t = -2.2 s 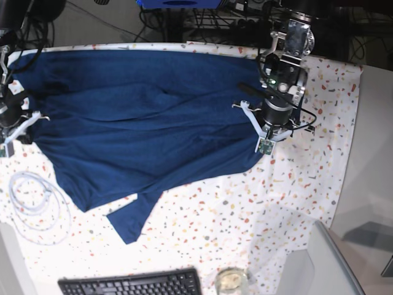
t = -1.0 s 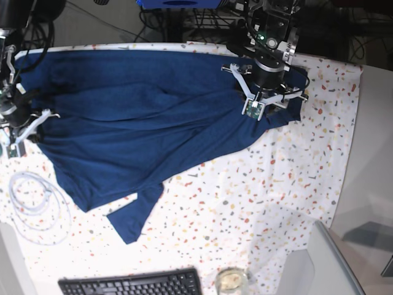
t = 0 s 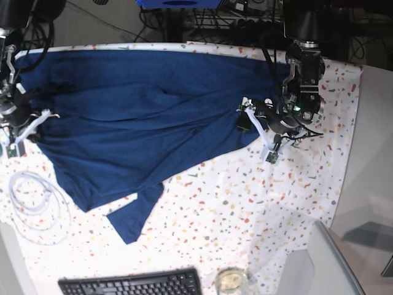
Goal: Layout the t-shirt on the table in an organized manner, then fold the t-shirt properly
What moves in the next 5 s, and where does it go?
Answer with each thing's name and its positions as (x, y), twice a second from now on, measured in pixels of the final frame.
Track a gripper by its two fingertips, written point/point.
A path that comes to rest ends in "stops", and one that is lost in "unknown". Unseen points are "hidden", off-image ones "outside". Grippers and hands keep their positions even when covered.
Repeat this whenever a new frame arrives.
navy blue t-shirt: (146, 119) (147, 120) (157, 122) (159, 122) (160, 123) (161, 123) (161, 123) (164, 124) (169, 127) stops
robot's left gripper: (271, 140)/(241, 129) (256, 140)/(254, 139) (278, 157)/(277, 156) (291, 159)/(285, 156) (298, 176)/(287, 171) (325, 170)/(293, 166) (318, 160)/(290, 165) (288, 160)/(282, 161) (292, 191)/(291, 191) (294, 207)/(293, 207) (292, 191)/(291, 191)
robot's right gripper: (39, 144)/(39, 144) (39, 144)/(39, 144) (39, 145)/(39, 145) (39, 146)/(39, 146) (40, 144)/(39, 144) (40, 144)/(40, 144) (41, 140)/(40, 140) (38, 169)/(37, 169) (72, 205)/(54, 205) (93, 201)/(75, 203) (90, 192)/(77, 193)

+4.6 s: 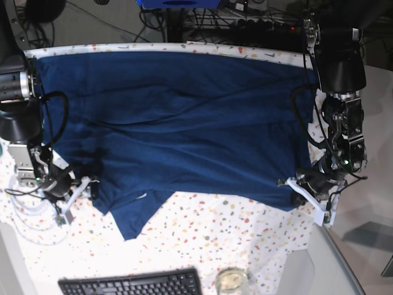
robot's left gripper: (293, 203)/(292, 203) (292, 190)/(291, 190) (291, 191)/(290, 191) (293, 200)/(292, 200) (291, 191)/(290, 191) (290, 184)/(289, 184) (290, 184)/(289, 184) (289, 177)/(288, 177) (287, 167)/(286, 166) (286, 155)/(285, 155) (287, 155)/(286, 155)
robot's right gripper: (93, 200)/(75, 202) (88, 192)/(83, 192) (76, 202)/(76, 202) (77, 212)/(76, 213) (77, 202)/(77, 202) (80, 190)/(79, 191) (95, 206)/(95, 206) (127, 171)/(126, 172) (143, 153)/(129, 165) (110, 201)/(94, 202) (120, 190)/(104, 189)

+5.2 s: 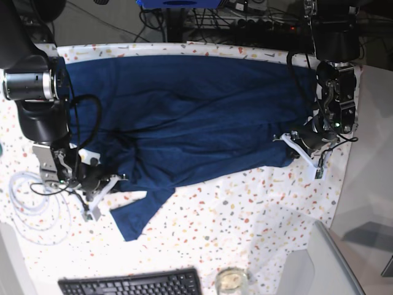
navy blue t-shirt: (168, 124) (168, 125) (169, 127) (168, 128) (167, 128) (166, 127) (166, 128) (166, 130) (166, 132) stops
robot's left gripper: (288, 155)/(287, 155) (287, 156)/(286, 156) (289, 167)/(288, 167) (289, 165)/(288, 165) (288, 164)/(287, 164) (285, 160)/(284, 160) (286, 164)/(285, 163) (286, 166)/(285, 165) (286, 183)/(285, 182) (281, 174)/(280, 174) (280, 176)/(279, 175)
robot's right gripper: (115, 191)/(111, 191) (110, 222)/(110, 222) (119, 239)/(119, 239) (114, 263)/(113, 263) (117, 248)/(98, 253) (93, 196)/(70, 201) (89, 180)/(67, 183) (68, 183)/(68, 184) (58, 195)/(58, 195) (77, 192)/(62, 197) (99, 181)/(84, 187)

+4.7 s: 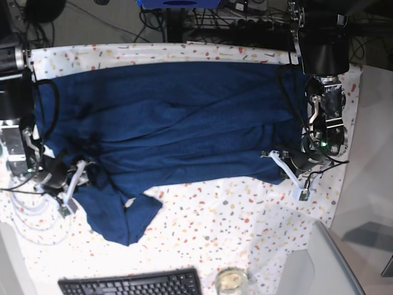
robot's right gripper: (92, 187)/(76, 192) (94, 187)/(85, 190) (70, 195)/(70, 195) (62, 207)/(62, 207) (60, 210)/(50, 215) (54, 191)/(54, 191) (63, 166)/(63, 166) (47, 168)/(47, 168) (61, 209)/(46, 212) (80, 191)/(59, 196) (68, 194)/(68, 194)

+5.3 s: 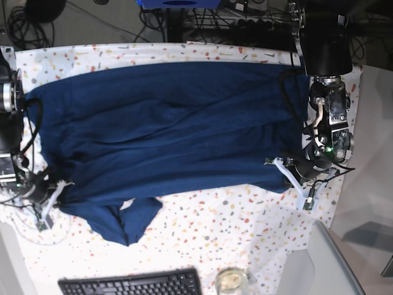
navy blue t-shirt: (165, 138) (163, 135) (160, 130) (160, 126) (159, 120) (156, 113) stops
robot's left gripper: (285, 183)/(284, 183) (285, 182)/(284, 182) (288, 157)/(286, 157) (295, 162)/(294, 162) (300, 137)/(299, 137) (296, 111)/(295, 110) (295, 103)/(294, 103) (295, 103)/(294, 103) (321, 114)/(295, 106) (353, 96)/(350, 97) (357, 86)/(357, 86)
robot's right gripper: (59, 208)/(59, 208) (62, 206)/(61, 206) (60, 188)/(59, 188) (56, 196)/(56, 196) (54, 150)/(53, 150) (52, 137)/(52, 137) (53, 128)/(53, 128) (57, 125)/(56, 125) (42, 135)/(25, 144) (93, 207)/(77, 214) (101, 194)/(87, 198)

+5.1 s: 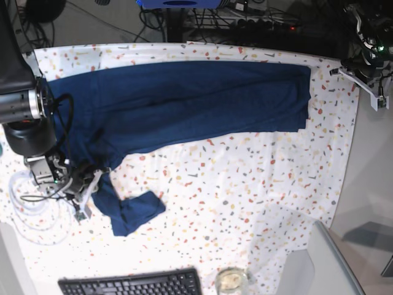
robot's left gripper: (355, 83)/(355, 83) (353, 82)/(353, 82) (353, 83)/(353, 83) (354, 83)/(354, 83) (364, 76)/(364, 76) (364, 76)/(364, 76) (365, 77)/(365, 77) (366, 81)/(366, 81) (380, 70)/(380, 70) (368, 63)/(368, 63) (370, 63)/(370, 63)
robot's right gripper: (98, 192)/(90, 194) (115, 190)/(114, 191) (128, 145)/(127, 146) (157, 106)/(139, 125) (146, 194)/(127, 206) (160, 184)/(154, 188) (167, 183)/(166, 183) (193, 126)/(193, 126) (208, 146)/(188, 166) (186, 163)/(168, 176) (184, 165)/(183, 166)

